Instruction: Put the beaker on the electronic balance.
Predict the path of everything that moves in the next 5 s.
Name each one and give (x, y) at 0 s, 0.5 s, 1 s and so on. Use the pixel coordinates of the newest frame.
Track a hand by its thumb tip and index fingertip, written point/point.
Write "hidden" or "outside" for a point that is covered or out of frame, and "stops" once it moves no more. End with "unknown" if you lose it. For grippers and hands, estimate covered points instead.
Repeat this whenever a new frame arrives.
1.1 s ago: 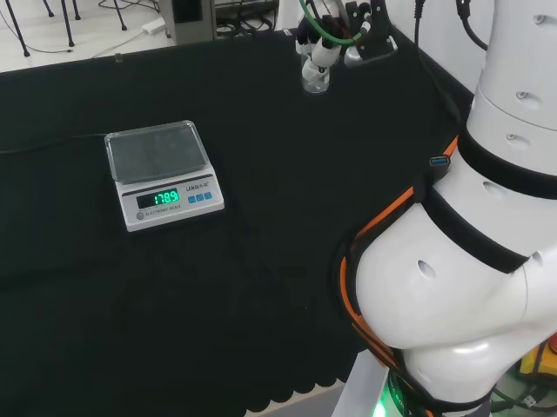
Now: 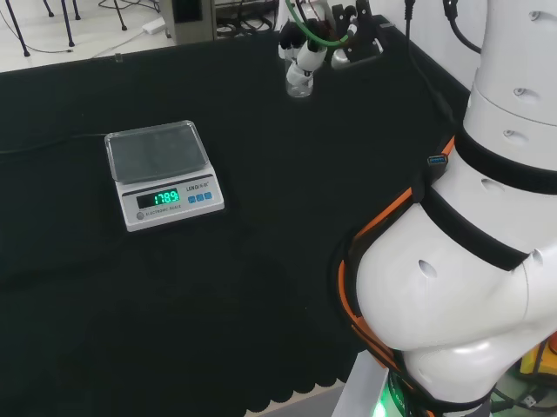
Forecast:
clear glass beaker: (298, 74) (262, 79) (216, 86) (187, 99) (175, 108) (156, 117) (148, 124) (155, 128) (161, 129) (163, 133) (164, 137)
five-fingered robot hand: (292, 79)/(286, 56) (257, 84)/(248, 61) (211, 92)/(201, 70) (184, 103)/(173, 82) (172, 112)/(161, 90) (153, 121)/(140, 101) (144, 128)/(131, 109) (152, 132)/(139, 114) (159, 133)/(147, 114) (160, 137)/(149, 118) (161, 142)/(149, 122)

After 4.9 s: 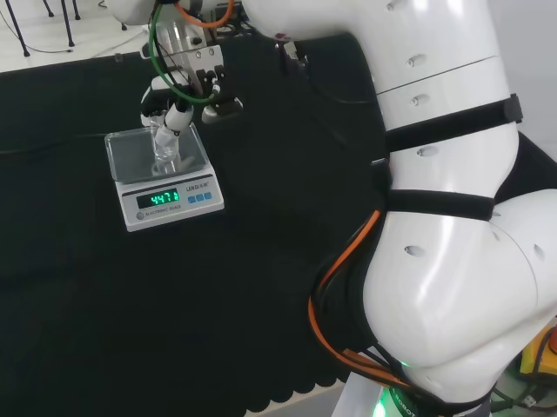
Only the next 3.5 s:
five-fingered robot hand: (162, 141)/(150, 122) (159, 145)/(145, 122) (156, 149)/(141, 120) (155, 149)/(135, 111) (154, 149)/(129, 102) (153, 132)/(127, 80) (164, 99)/(144, 56) (203, 68)/(193, 48)

